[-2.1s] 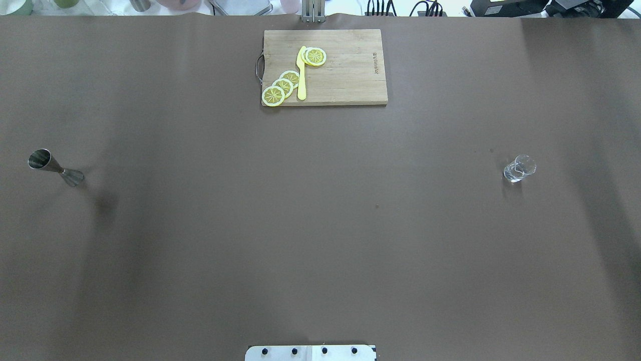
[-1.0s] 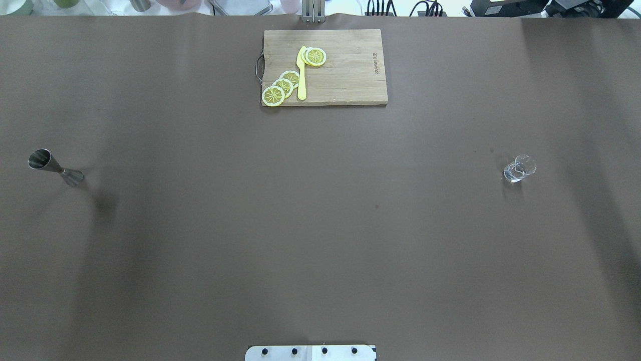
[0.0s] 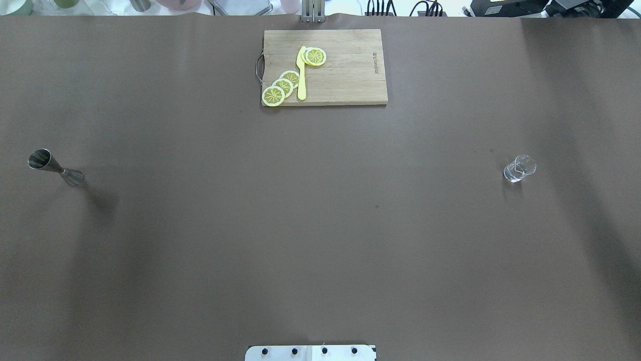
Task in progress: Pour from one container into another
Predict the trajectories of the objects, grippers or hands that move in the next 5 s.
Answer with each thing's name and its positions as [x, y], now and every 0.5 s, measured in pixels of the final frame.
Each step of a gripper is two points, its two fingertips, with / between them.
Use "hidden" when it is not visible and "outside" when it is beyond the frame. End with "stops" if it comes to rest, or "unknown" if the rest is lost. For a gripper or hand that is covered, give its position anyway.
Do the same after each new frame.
robot's left gripper: outside outside outside outside outside [2, 173]/[27, 190] [30, 184]/[57, 201] [43, 199]/[74, 214] [26, 182]/[62, 191] [21, 170]/[61, 175] [33, 164]/[72, 168]
robot's right gripper: outside [619, 150]/outside [594, 153]/[619, 133] [591, 169]/[612, 150] [611, 187]/[627, 165] [625, 206]/[634, 178] [609, 198]/[614, 164] [581, 190]/[584, 153] [564, 185]/[565, 149] [552, 178]/[551, 142] [544, 179]/[541, 143]

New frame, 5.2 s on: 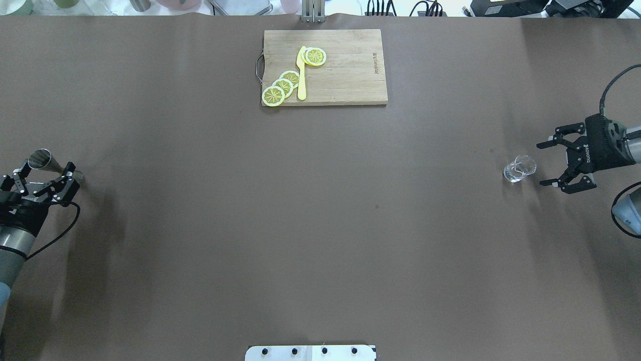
steel jigger: [56, 167] [56, 167] [56, 167] [56, 167] [56, 167] [56, 167] [56, 167] [56, 167] [54, 167] [57, 162] [80, 145]
small clear glass cup: [520, 168] [520, 168] [520, 168] [520, 168] [520, 168] [520, 168] [520, 165] [526, 153] [528, 138] [523, 120] [517, 95]
robot's left gripper: [35, 160]/[74, 163] [35, 158]/[74, 159] [28, 158]/[68, 155] [30, 157]/[71, 154] [34, 159]/[74, 155] [38, 162]/[78, 158] [42, 165]/[79, 160] [43, 167]/[80, 161] [56, 161]/[69, 158] [58, 158]/[67, 157] [81, 138]/[90, 138]
robot's right gripper: [540, 182]/[536, 147] [531, 186]/[527, 151] [524, 182]/[520, 148] [520, 182]/[516, 149] [515, 182]/[512, 152] [512, 180]/[509, 156] [511, 178]/[509, 160] [518, 164]/[515, 145] [520, 149]/[518, 131] [512, 136]/[510, 116] [504, 108]/[503, 88]

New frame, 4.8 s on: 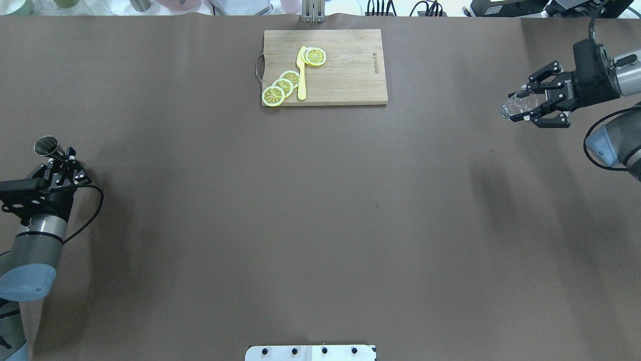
steel jigger: [61, 155] [111, 128] [182, 86] [239, 65] [279, 58] [309, 63] [346, 71] [379, 71] [389, 78] [400, 85] [398, 86]
small clear glass cup: [519, 104] [513, 80] [506, 69] [495, 66] [493, 62] [491, 51] [486, 37] [483, 28] [478, 28] [472, 27] [460, 35]
robot's left gripper: [67, 148]/[76, 147] [117, 121]/[125, 122] [190, 76]/[199, 79] [243, 56]/[252, 61] [281, 49]/[290, 54] [311, 59]/[319, 66] [348, 66]/[356, 73] [384, 66]/[391, 73] [403, 76]/[411, 83] [402, 84]/[410, 90] [396, 86]/[404, 92]
robot's right gripper: [508, 117]/[507, 97] [501, 93]/[501, 73] [495, 82]/[495, 60] [484, 83]/[484, 60] [481, 80]/[482, 56] [480, 69]/[480, 44] [477, 58]/[474, 33] [476, 47]/[470, 22] [471, 39]/[466, 14] [467, 49]/[461, 23] [443, 67]/[436, 42]

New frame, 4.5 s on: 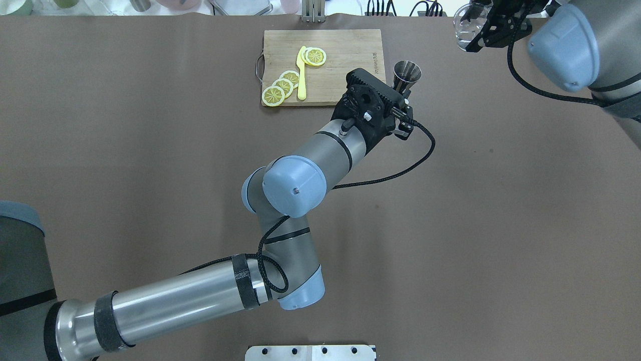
small clear glass cup: [472, 27] [459, 35] [446, 43] [436, 45] [429, 41] hidden hidden hidden hidden hidden hidden
robot's left gripper: [402, 84]/[410, 90] [395, 86]/[404, 92] [395, 85]/[403, 91] [394, 85]/[403, 90] [394, 84]/[402, 90] [394, 84]/[402, 90] [393, 84]/[402, 90] [391, 86]/[399, 92] [389, 87]/[398, 92] [388, 87]/[397, 93] [379, 91]/[387, 97]
robot's right gripper: [465, 50]/[459, 24] [442, 68]/[435, 43] [441, 69]/[433, 44] [441, 70]/[432, 45] [436, 62]/[425, 38] [443, 51]/[431, 28] [438, 54]/[424, 32] [427, 56]/[413, 35] [425, 58]/[411, 37] [424, 62]/[410, 43] [431, 69]/[417, 49]

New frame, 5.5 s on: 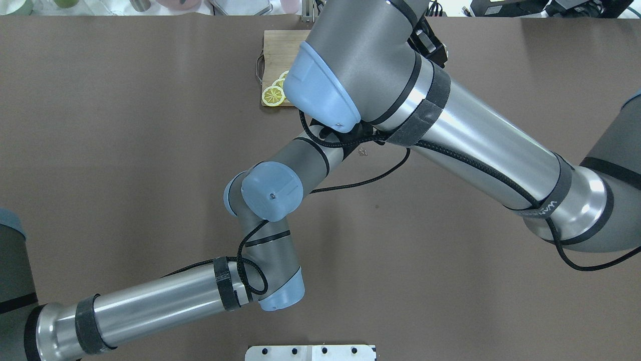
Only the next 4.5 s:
steel jigger: hidden hidden hidden hidden [354, 94] [317, 93] [241, 107] [140, 142] [33, 175] [4, 202]
small clear glass cup: hidden hidden hidden hidden [475, 31] [480, 35] [486, 57] [485, 76] [482, 88] [487, 104]
robot's left gripper: [381, 89]/[389, 95] [382, 88]/[391, 94] [384, 87]/[392, 93] [384, 88]/[392, 94] [371, 91]/[378, 97] [318, 92]/[325, 98] [247, 103]/[254, 111] [154, 135]/[160, 142] [52, 166]/[59, 173] [16, 188]/[23, 193]
robot's right gripper: [432, 71]/[417, 52] [433, 71]/[416, 53] [428, 70]/[411, 51] [437, 59]/[421, 38] [477, 45]/[463, 21] [482, 56]/[470, 30] [482, 77]/[472, 52] [478, 95]/[469, 71] [474, 103]/[466, 81] [479, 118]/[473, 97]

